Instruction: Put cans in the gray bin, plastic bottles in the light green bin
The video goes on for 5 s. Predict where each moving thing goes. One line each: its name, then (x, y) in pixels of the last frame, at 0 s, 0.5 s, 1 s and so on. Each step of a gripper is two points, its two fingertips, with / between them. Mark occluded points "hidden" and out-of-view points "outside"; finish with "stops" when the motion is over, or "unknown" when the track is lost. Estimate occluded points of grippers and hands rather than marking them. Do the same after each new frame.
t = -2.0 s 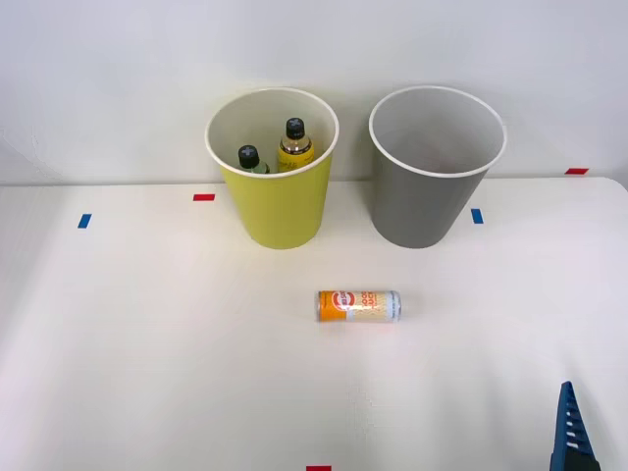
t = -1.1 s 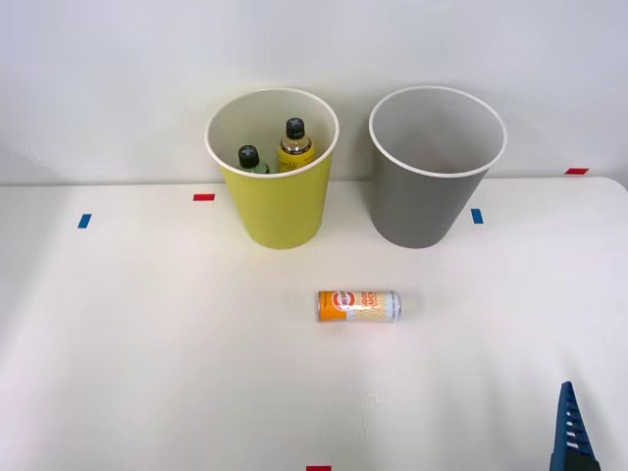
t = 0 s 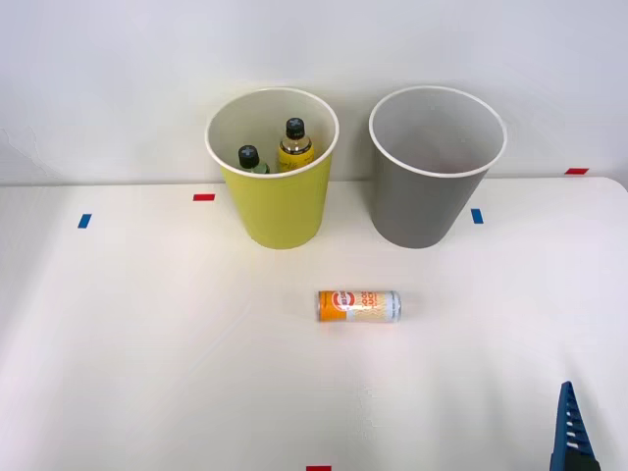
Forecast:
robot's right gripper: (572, 388)/outside (572, 388)/outside (572, 388)/outside (572, 388)/outside (572, 388)/outside (554, 401)/outside (541, 398)/outside (501, 366)/(569, 323) (452, 345)/(508, 297) (413, 350)/(451, 290) (406, 368)/(429, 302)

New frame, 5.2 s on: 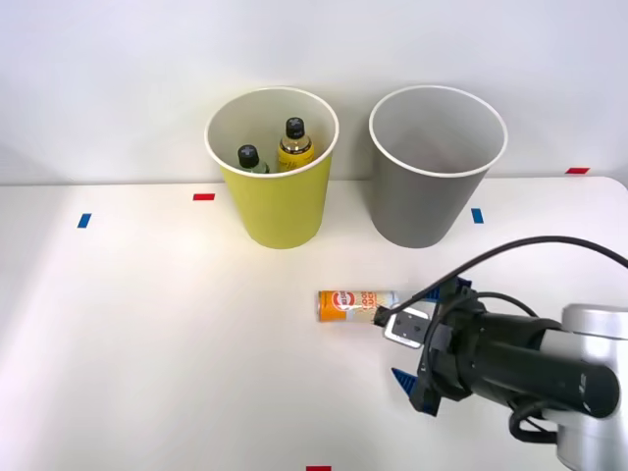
orange and white drink can: (359, 306) (359, 306) (359, 306) (359, 306) (359, 306) (359, 306) (361, 305) (362, 303) (367, 286) (385, 270) (402, 262)
robot's right gripper: (395, 366)/(413, 301) (363, 331)/(374, 269) (359, 339)/(359, 276) (345, 342)/(344, 282) (344, 337)/(341, 278) (338, 338)/(334, 279) (339, 322)/(335, 286) (341, 308)/(340, 298) (344, 293)/(345, 285) (364, 268)/(367, 261) (383, 258)/(388, 251)

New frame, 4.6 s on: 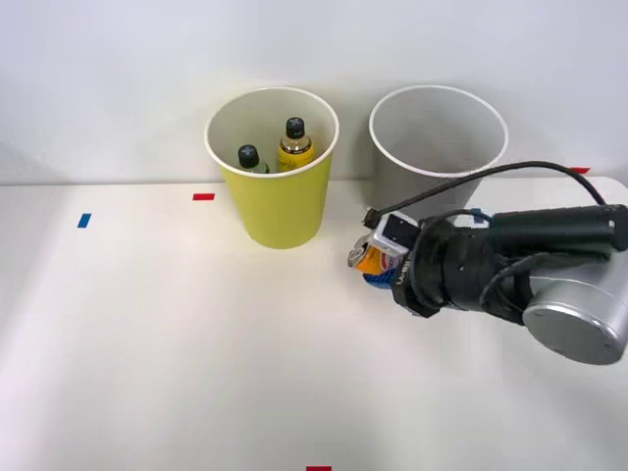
orange and white drink can: (390, 267) (405, 260) (415, 233) (425, 202) (443, 139) (448, 92) (441, 76) (422, 112) hidden hidden hidden
robot's right gripper: (370, 267)/(373, 260) (386, 254)/(391, 247) (403, 229)/(410, 224) (412, 188)/(419, 183) (442, 111)/(449, 108) (445, 64)/(452, 63) (435, 52)/(441, 51) (415, 56)/(447, 50) (403, 61)/(461, 51) (439, 96)/(500, 91) (480, 142)/(546, 140)

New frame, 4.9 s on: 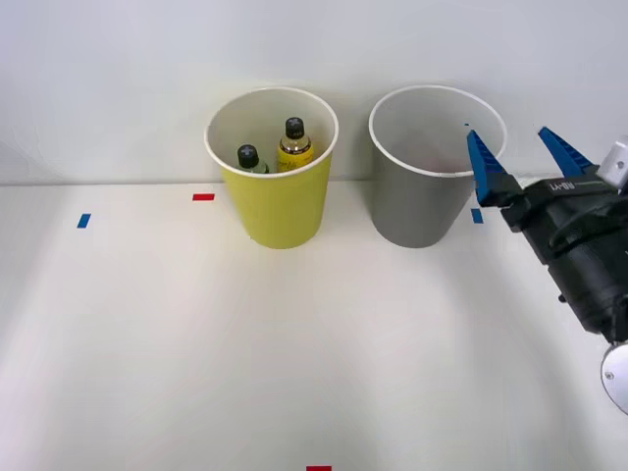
robot's right gripper: (476, 135)/(541, 132) (506, 204)/(572, 209) (515, 254)/(581, 265) (513, 268)/(582, 277) (515, 280)/(587, 287) (504, 292)/(571, 303) (483, 311)/(541, 323) (470, 339)/(527, 344) (467, 366)/(534, 366) (463, 382)/(528, 386) (481, 379)/(557, 383)

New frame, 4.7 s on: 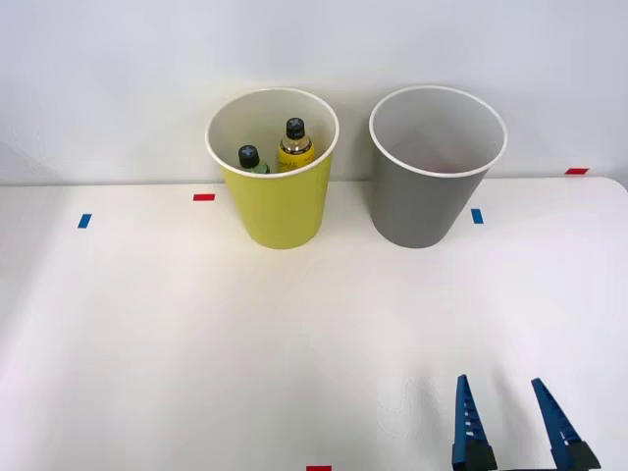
robot's right gripper: (467, 380)/(535, 384) (492, 383)/(569, 390) (490, 390)/(566, 397) stops

